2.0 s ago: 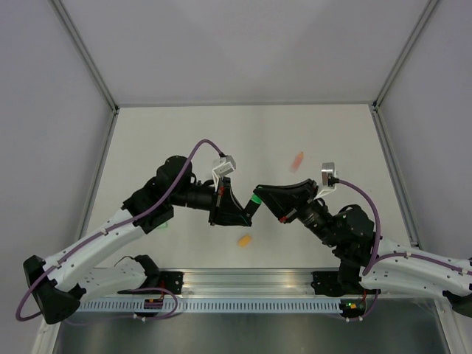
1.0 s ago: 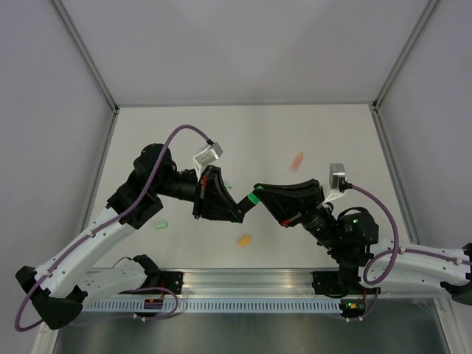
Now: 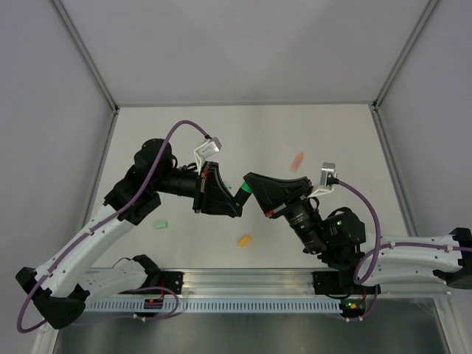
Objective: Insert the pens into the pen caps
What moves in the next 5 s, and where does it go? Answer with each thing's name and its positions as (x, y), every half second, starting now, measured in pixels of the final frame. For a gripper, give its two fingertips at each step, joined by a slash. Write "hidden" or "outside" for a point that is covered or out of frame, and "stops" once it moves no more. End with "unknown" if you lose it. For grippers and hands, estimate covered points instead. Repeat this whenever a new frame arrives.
black highlighter body: (240, 198) (242, 204) (243, 193) (246, 205) (248, 214) (251, 229) (270, 183) (255, 190) (257, 202) stops
bright green cap: (248, 186) (249, 193) (249, 181) (251, 194) (255, 203) (258, 220) (276, 171) (256, 179) (255, 190) (252, 190) (250, 190)
robot's left gripper: (244, 208)/(244, 208) (245, 214)/(245, 214) (247, 202)/(247, 202) (248, 212)/(248, 212) (251, 219)/(251, 219) (253, 236)/(253, 237) (272, 194)/(272, 195) (256, 200)/(257, 200) (248, 206)/(256, 204) (236, 188)/(256, 190) (218, 185)/(239, 190)
robot's right gripper: (242, 180)/(242, 180) (245, 185)/(248, 184) (270, 198)/(290, 187) (305, 195)/(323, 188) (283, 211)/(300, 196) (269, 219)/(279, 205) (277, 208)/(290, 199) (300, 199)/(313, 192) (295, 200)/(311, 193) (288, 165)/(311, 166) (292, 149)/(308, 154)

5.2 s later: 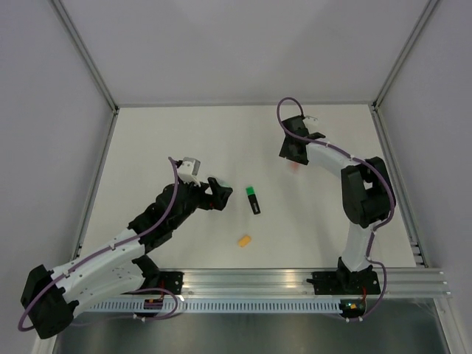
orange highlighter body: (296, 162) (296, 162) (296, 162) hidden (243, 188) (237, 194) (237, 198) (236, 203) (235, 210) stops
robot's left gripper: (210, 184)/(231, 188) (206, 183)/(227, 187) (210, 185)/(230, 190) (216, 189)/(233, 191) (220, 192)/(234, 192) (224, 189)/(235, 190) (234, 190)/(234, 190) (239, 204)/(239, 204) (237, 210)/(237, 211) stops
robot's right gripper: (288, 155)/(301, 159) (289, 163)/(301, 167) (292, 165)/(296, 167) (264, 183)/(268, 183) (243, 198)/(248, 197) (232, 202)/(237, 201) (225, 201)/(236, 198) (227, 217)/(235, 210) (224, 222)/(225, 220) (232, 225)/(233, 223) (228, 224)/(229, 222)

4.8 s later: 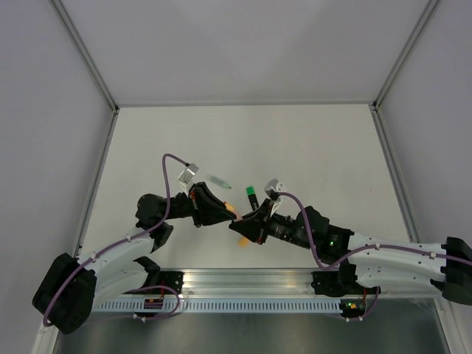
orange highlighter body: (235, 213) (236, 213) (280, 171) (293, 176) (302, 176) (300, 176) (292, 180) (273, 188) (270, 187) stops
orange cap: (244, 240) (244, 240) (244, 240) (244, 240) hidden hidden (242, 226) (249, 171) (254, 165) (258, 167) (263, 172)
robot's left gripper: (237, 213)/(237, 214) (239, 205)/(237, 216) (235, 203)/(248, 212) (238, 233)/(253, 244) (239, 238)/(251, 249) (244, 239)/(248, 243) (239, 227)/(243, 229) (247, 166)/(251, 166) (252, 162)/(256, 162) (257, 163)/(260, 162) (263, 170)/(267, 170)
robot's right gripper: (230, 225)/(231, 222) (231, 223)/(232, 221) (274, 180)/(277, 179) (290, 184)/(292, 183) (293, 185)/(296, 184) (293, 185)/(295, 184) (285, 188)/(287, 187) (267, 197)/(269, 195) (262, 196)/(264, 195) stops

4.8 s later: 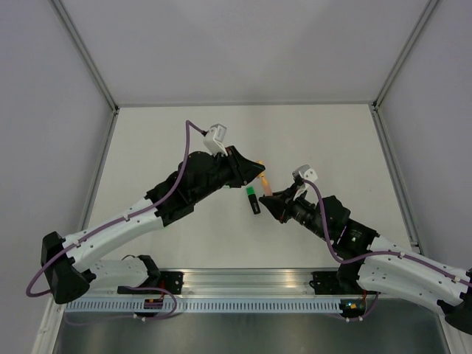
orange highlighter body: (267, 189) (271, 187) (272, 186) (267, 194) (260, 206) (255, 210) (254, 210) (253, 211) (250, 211) (245, 208) (245, 207)
orange cap: (260, 170) (267, 174) (268, 176) (263, 184) (255, 196) (250, 201) (249, 201) (248, 201) (246, 202) (243, 198) (243, 198)
robot's left gripper: (260, 167)/(263, 167) (268, 172)/(272, 172) (269, 175)/(274, 176) (254, 186)/(269, 193) (239, 191)/(244, 212) (245, 187)/(251, 205) (250, 185)/(255, 197) (253, 190)/(255, 196) (252, 196)/(252, 197) (252, 190)/(252, 192) (249, 192)/(249, 193)
robot's right gripper: (261, 197)/(263, 195) (265, 195)/(267, 193) (267, 195)/(270, 194) (261, 201)/(263, 199) (255, 220)/(255, 217) (249, 226)/(249, 224) (247, 225)/(247, 223) (247, 226)/(246, 223) (244, 225)/(244, 223) (235, 220)/(236, 218) (239, 220)/(239, 217)

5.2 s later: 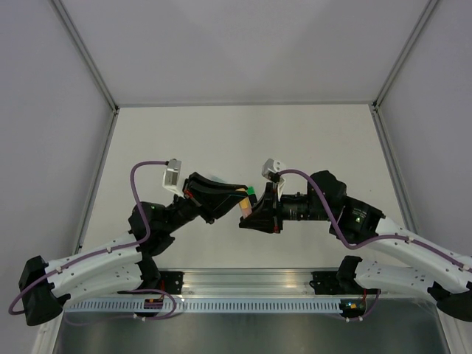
orange highlighter body: (246, 207) (244, 204) (242, 200) (240, 196) (253, 192) (264, 192) (272, 197) (269, 201) stops
orange cap: (243, 198) (239, 196) (235, 192) (233, 189) (247, 183) (261, 183) (268, 188) (264, 192) stops
robot's left gripper: (250, 192)/(250, 194) (247, 190)/(247, 192) (242, 189)/(242, 191) (239, 185)/(239, 187) (243, 178)/(249, 193) (220, 180)/(242, 189) (206, 187)/(229, 190) (202, 185)/(224, 188) (202, 189)/(225, 190) (177, 186)/(196, 177) (201, 158)/(217, 166)
robot's right gripper: (240, 219)/(241, 217) (244, 214)/(245, 211) (243, 209)/(244, 207) (242, 206)/(243, 203) (248, 202)/(249, 200) (263, 201)/(266, 200) (271, 206)/(274, 205) (267, 205)/(273, 204) (260, 192)/(267, 191) (258, 189)/(264, 187) (266, 184)/(273, 182)

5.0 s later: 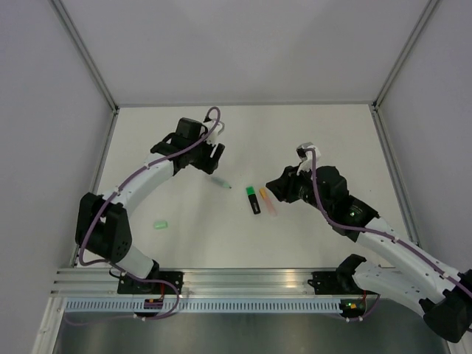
pale green highlighter body: (219, 181) (219, 181) (220, 181) (221, 182) (221, 182) (225, 183) (235, 180) (247, 175) (255, 180) (254, 185) (252, 191)
robot's left gripper: (201, 157)/(216, 167) (206, 176)/(213, 192) (217, 174)/(222, 190) (221, 182)/(222, 188) (219, 187)/(220, 190) (223, 195)/(226, 197) (234, 181)/(237, 183) (248, 178)/(250, 180) (259, 186)/(262, 187) (253, 184)/(259, 190) (249, 185)/(255, 196)
robot's right gripper: (267, 184)/(275, 181) (272, 183)/(280, 181) (274, 183)/(281, 180) (274, 184)/(281, 181) (273, 185)/(280, 181) (266, 188)/(276, 184) (256, 194)/(269, 188) (245, 199)/(257, 191) (247, 195)/(256, 191) (249, 195)/(250, 194) (242, 206)/(243, 204)

